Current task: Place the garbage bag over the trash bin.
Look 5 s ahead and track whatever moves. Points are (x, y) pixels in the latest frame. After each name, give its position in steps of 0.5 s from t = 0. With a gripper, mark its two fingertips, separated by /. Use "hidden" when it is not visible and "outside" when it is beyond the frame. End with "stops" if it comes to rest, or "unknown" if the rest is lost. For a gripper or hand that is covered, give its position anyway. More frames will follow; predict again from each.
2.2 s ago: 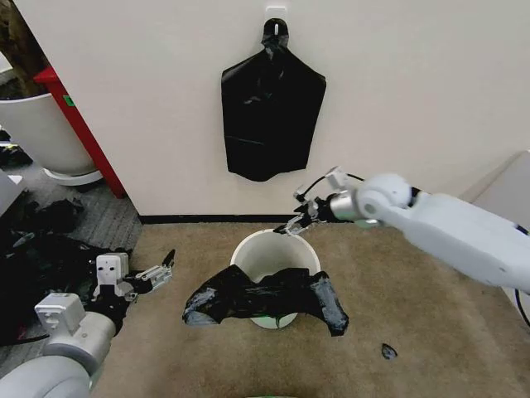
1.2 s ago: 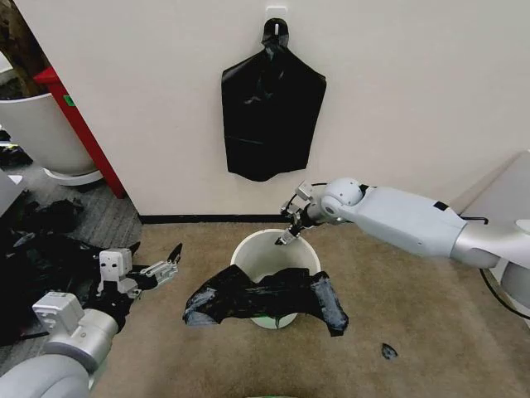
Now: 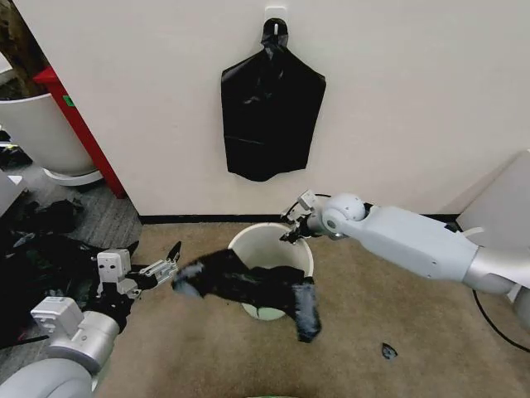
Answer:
black garbage bag: (253, 287) (260, 261) (265, 242) (262, 254) (261, 269) (260, 282) stops
pale green trash bin: (271, 270) (284, 252) (295, 241) (294, 259) (292, 273) (285, 285) (285, 288) stops
robot's right gripper: (280, 238)/(280, 238) (292, 227)/(292, 227) (323, 224)/(323, 224) (330, 251)/(330, 251) (328, 273)/(328, 273) (321, 284)/(321, 283) (322, 286)/(321, 286) (337, 282)/(321, 277) (339, 248)/(305, 245) (279, 253)/(244, 257) (269, 270)/(245, 273)

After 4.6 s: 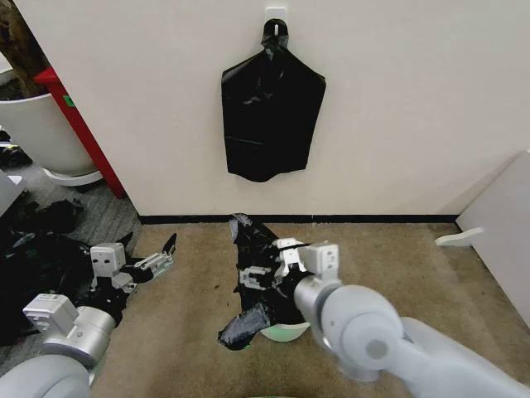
black garbage bag: (263, 284) (263, 284) (264, 279) (265, 278) (266, 278) (267, 277) (267, 276) (268, 274) (269, 274) stops
robot's left gripper: (130, 235)/(171, 235) (131, 234)/(172, 234) (137, 232)/(178, 233) (162, 244)/(199, 249) (205, 248)/(238, 258) (221, 255)/(252, 266) (227, 261)/(257, 271) (235, 268)/(264, 277) (229, 264)/(258, 269) (231, 269)/(261, 274) (240, 274)/(255, 276)
robot's right gripper: (275, 259)/(240, 264) (268, 272)/(249, 274) (276, 270)/(276, 270) (285, 268)/(285, 268) (287, 265)/(287, 265) (283, 265)/(283, 265) (285, 263)/(285, 263) (293, 263)/(292, 263) (294, 265)/(294, 265) (297, 264)/(297, 264) (299, 264)/(299, 264)

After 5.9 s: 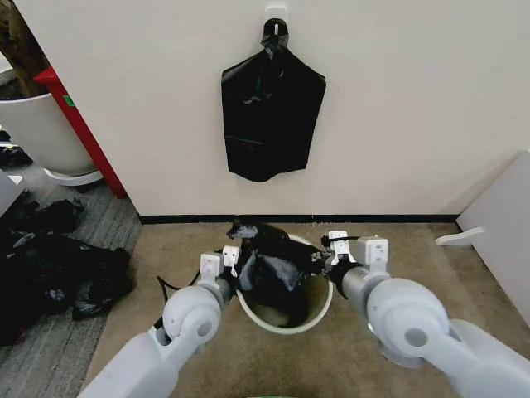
black garbage bag: (274, 266) (278, 245) (276, 224) (270, 220) (271, 218) (270, 217) (264, 214) (263, 207) (272, 206) (280, 204) (282, 203)
pale green trash bin: (284, 284) (284, 257) (266, 231) (259, 228) (263, 227) (258, 226) (246, 224) (246, 217) (252, 213) (259, 210) (261, 207)
robot's left gripper: (247, 263)/(247, 263) (243, 231)/(243, 231) (224, 207)/(225, 207) (216, 201)/(216, 202) (222, 198)/(223, 198) (219, 203)/(220, 203) (203, 208)/(203, 208) (200, 204)/(200, 204) (200, 195)/(200, 195) (211, 189)/(212, 189) (213, 186)/(213, 186)
robot's right gripper: (308, 250)/(308, 250) (324, 236)/(323, 236) (344, 226)/(344, 226) (340, 224)/(340, 224) (339, 224)/(339, 224) (345, 222)/(340, 222) (370, 215)/(345, 213) (342, 217)/(318, 200) (321, 214)/(304, 190) (305, 234)/(294, 202) (304, 233)/(295, 209)

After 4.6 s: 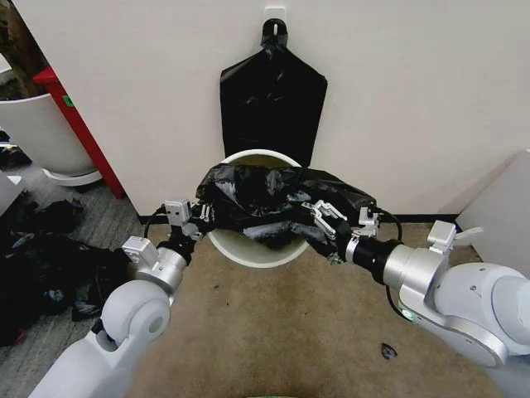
black garbage bag: (282, 204) (282, 202) (282, 201) (278, 199) (270, 199) (263, 209) (260, 214) (261, 211) (253, 210) (244, 209) (242, 221)
pale green trash bin: (260, 209) (261, 206) (259, 203) (254, 199) (251, 191) (253, 188) (255, 188) (252, 191) (243, 192) (234, 194) (236, 208)
robot's left gripper: (213, 189)/(213, 189) (213, 186)/(214, 186) (213, 186)/(213, 186) (208, 183)/(208, 183) (205, 179)/(205, 179) (206, 177)/(206, 177) (206, 180)/(207, 179) (205, 187)/(205, 187) (198, 188)/(198, 188) (187, 184)/(188, 184) (193, 194)/(194, 194)
robot's right gripper: (306, 236)/(294, 203) (304, 233)/(296, 211) (299, 224)/(298, 221) (292, 232)/(292, 232) (282, 247)/(282, 247) (256, 279)/(256, 279) (269, 274)/(269, 274) (300, 252)/(300, 252) (304, 253)/(294, 255) (307, 257)/(280, 271) (316, 209)/(283, 234)

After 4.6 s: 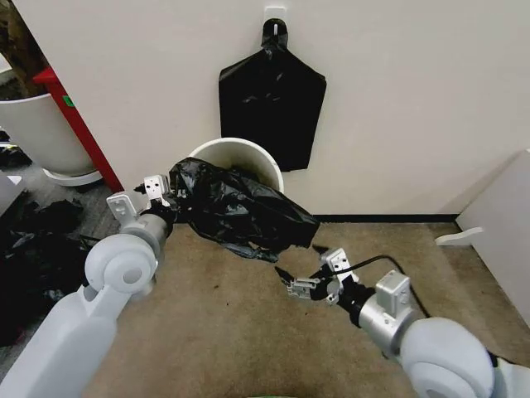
black garbage bag: (242, 209) (244, 224) (251, 231) (255, 232) (259, 233) (267, 234) (278, 237) (285, 243) (292, 247) (296, 247) (290, 239)
pale green trash bin: (232, 195) (239, 210) (248, 216) (250, 219) (251, 221) (258, 226) (271, 236) (281, 244) (290, 249) (294, 249) (287, 240)
robot's left gripper: (186, 185)/(187, 185) (198, 194)/(198, 194) (206, 194)/(207, 194) (206, 192)/(206, 192) (207, 193)/(208, 193) (212, 195)/(212, 195) (230, 199)/(230, 199) (239, 201)/(240, 201) (252, 205)/(253, 206) (258, 206)/(259, 207) (241, 207)/(242, 207)
robot's right gripper: (309, 250)/(279, 268) (310, 205)/(277, 232) (266, 205)/(234, 235) (263, 215)/(249, 227) (272, 208)/(272, 208) (299, 191)/(299, 191) (327, 185)/(327, 185) (337, 191)/(337, 191) (336, 194)/(336, 194) (335, 197)/(335, 197) (349, 191)/(335, 197)

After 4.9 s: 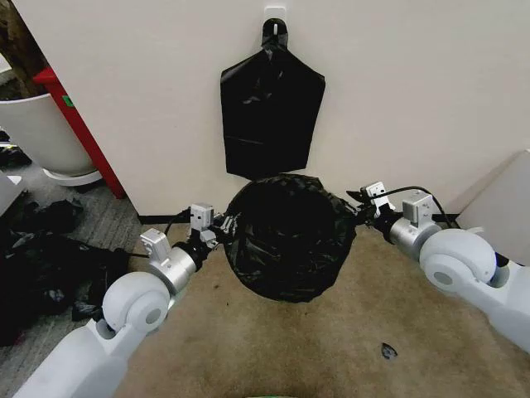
black garbage bag: (289, 237) (292, 245) (274, 242) (266, 237) (265, 231) (268, 234) (274, 234) (282, 236) (286, 238) (287, 242) (289, 247)
pale green trash bin: (286, 239) (290, 245) (273, 243) (265, 237) (264, 232) (267, 236) (272, 236) (281, 239) (284, 241) (286, 245) (288, 250)
robot's left gripper: (242, 204)/(242, 205) (249, 219)/(250, 219) (237, 222)/(238, 222) (223, 220)/(223, 220) (223, 208)/(223, 208) (225, 207)/(225, 207) (228, 209)/(228, 209) (234, 210)/(235, 211) (234, 208)/(235, 209) (239, 212)/(240, 212) (242, 220)/(242, 220)
robot's right gripper: (347, 193)/(337, 197) (355, 189)/(332, 188) (365, 183)/(341, 177) (333, 167)/(301, 175) (276, 201)/(263, 207) (271, 208)/(271, 208) (274, 215)/(274, 215) (275, 221)/(275, 221) (280, 226)/(280, 226) (282, 227)/(281, 227) (277, 225)/(277, 225)

